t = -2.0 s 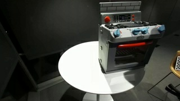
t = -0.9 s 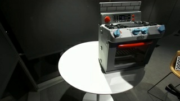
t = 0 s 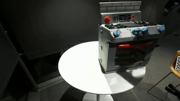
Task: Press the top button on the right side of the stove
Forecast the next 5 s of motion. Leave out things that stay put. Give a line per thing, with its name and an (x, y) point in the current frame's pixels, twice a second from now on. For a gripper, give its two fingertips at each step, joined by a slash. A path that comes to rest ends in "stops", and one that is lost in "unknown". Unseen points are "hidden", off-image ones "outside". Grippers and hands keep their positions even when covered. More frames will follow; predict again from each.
black robot gripper: (164, 15)/(177, 12) (150, 14)/(164, 12) (142, 14)/(154, 13) (137, 15)/(149, 13) (133, 15)/(143, 14) (132, 15)/(143, 14) (134, 16)/(145, 14) (136, 15)/(147, 13) (136, 15)/(148, 13) stops

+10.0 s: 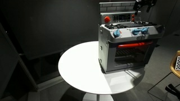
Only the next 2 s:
black robot gripper: (136, 15)/(147, 12) (141, 14)/(153, 11) (150, 12)/(164, 9) (161, 11)/(175, 8) (171, 11)/(179, 8)

